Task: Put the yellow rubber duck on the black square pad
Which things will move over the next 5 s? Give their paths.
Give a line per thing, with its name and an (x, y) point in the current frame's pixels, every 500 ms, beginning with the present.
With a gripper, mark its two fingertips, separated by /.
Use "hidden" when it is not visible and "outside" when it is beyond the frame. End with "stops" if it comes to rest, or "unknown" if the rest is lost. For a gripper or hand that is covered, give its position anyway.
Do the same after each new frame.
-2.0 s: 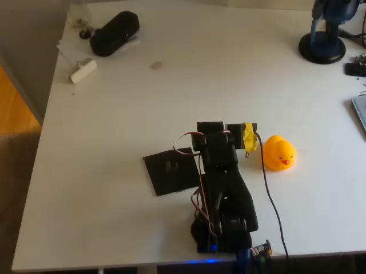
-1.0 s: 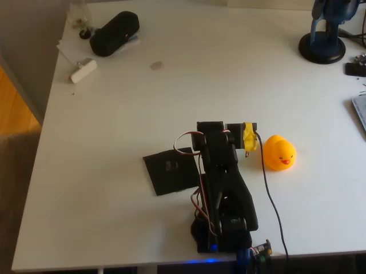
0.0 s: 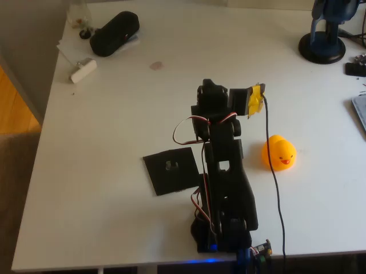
gripper: (205, 91)/(205, 84) (217, 68)/(217, 60) (217, 62)/(217, 55) (271, 78)/(273, 70) (302, 90)/(306, 83) (324, 105)/(328, 97) (304, 138)/(308, 131) (297, 134)/(300, 127) (290, 123)/(293, 108) (299, 128)/(305, 100) (301, 133)/(309, 105)

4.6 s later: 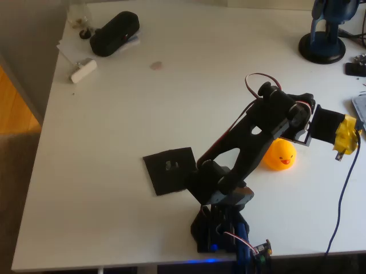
gripper: (302, 131)/(310, 103) (291, 125)/(295, 97) (263, 117)/(262, 91) (263, 111)/(265, 84) (281, 121)/(296, 95) (296, 139)/(310, 114) (306, 149)/(320, 124) (313, 163)/(327, 140) (312, 170)/(327, 150) (303, 166)/(315, 146) (297, 161)/(308, 140)

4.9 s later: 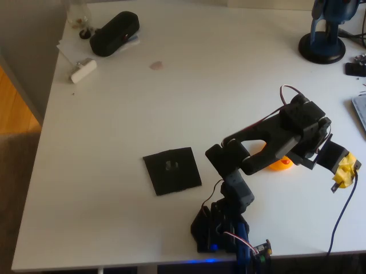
yellow rubber duck: (278, 153) (278, 153) (279, 153) (279, 153) (279, 153) (279, 153) (279, 153) (279, 153) (279, 153) (256, 155) (252, 156)
gripper: (300, 164)/(311, 143) (291, 150)/(300, 128) (286, 147)/(294, 125) (288, 145)/(296, 122) (291, 144)/(299, 122) (291, 144)/(299, 122) (291, 144)/(299, 122) (291, 144)/(299, 122) (290, 147)/(297, 125) (276, 147)/(282, 126) (274, 148)/(281, 127)

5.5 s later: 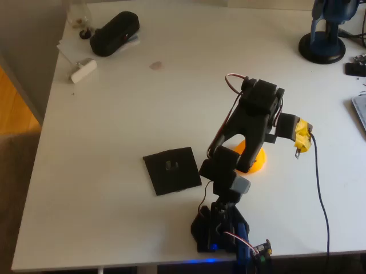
gripper: (255, 143)/(258, 121) (243, 151)/(242, 130) (238, 154)/(236, 134) (246, 160)/(248, 140) (245, 166)/(246, 147) (238, 164)/(236, 145) (237, 163)/(235, 144) (239, 153)/(238, 132) (244, 150)/(244, 128) (257, 146)/(260, 124) (262, 153)/(267, 133)

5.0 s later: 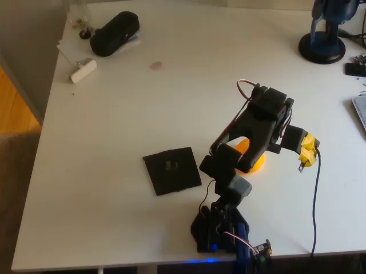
yellow rubber duck: (249, 156) (236, 153) (232, 153) (227, 153) (226, 153) (226, 153) (225, 153) (223, 152) (221, 152) (218, 152) (218, 152)
gripper: (262, 153)/(267, 133) (247, 148)/(249, 128) (232, 150)/(228, 130) (230, 149)/(226, 128) (231, 146)/(229, 126) (242, 150)/(244, 130) (244, 150)/(245, 130) (231, 147)/(228, 127) (222, 146)/(216, 127) (215, 146)/(207, 127) (220, 150)/(213, 132)

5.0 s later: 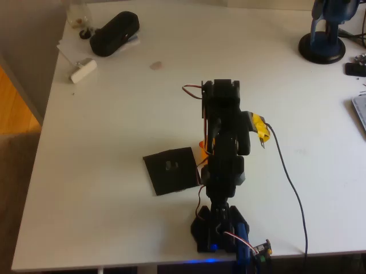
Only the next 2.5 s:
gripper: (220, 150)/(213, 132) (220, 151)/(216, 139) (220, 151)/(217, 141) (220, 151)/(217, 141) (220, 151)/(217, 143) (221, 139)/(218, 130)

